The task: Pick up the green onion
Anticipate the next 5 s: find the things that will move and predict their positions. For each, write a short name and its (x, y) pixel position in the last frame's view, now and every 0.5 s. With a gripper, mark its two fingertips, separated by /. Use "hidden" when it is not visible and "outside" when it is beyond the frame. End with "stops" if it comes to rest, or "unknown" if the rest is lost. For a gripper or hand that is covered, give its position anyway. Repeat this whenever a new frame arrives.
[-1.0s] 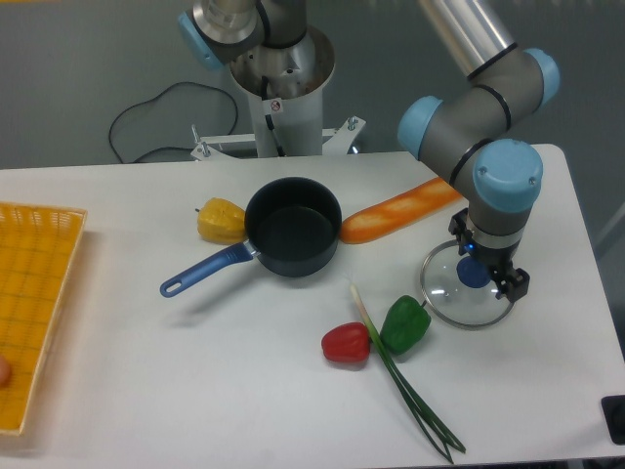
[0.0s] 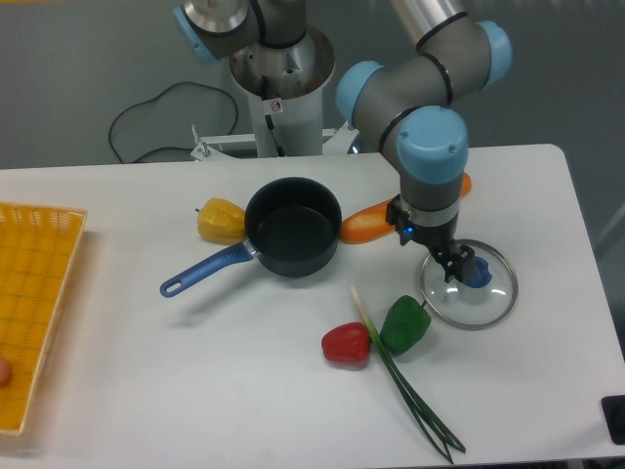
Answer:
green onion: (402, 384) (402, 384) (402, 384) (402, 384) (402, 384) (402, 384) (402, 384) (402, 384) (384, 386) (362, 388) (376, 387)
red bell pepper: (347, 343) (347, 343) (347, 343) (347, 343) (347, 343) (347, 343) (347, 343) (347, 343) (326, 349) (294, 358) (294, 358)
gripper: (451, 275)/(410, 240) (431, 281)/(380, 262) (419, 295)/(365, 289) (407, 289)/(355, 288) (395, 291)/(343, 289) (381, 295)/(333, 292) (370, 297)/(325, 293) (369, 293)/(334, 290) (360, 293)/(344, 292) (357, 291)/(350, 290) (372, 288)/(365, 288)

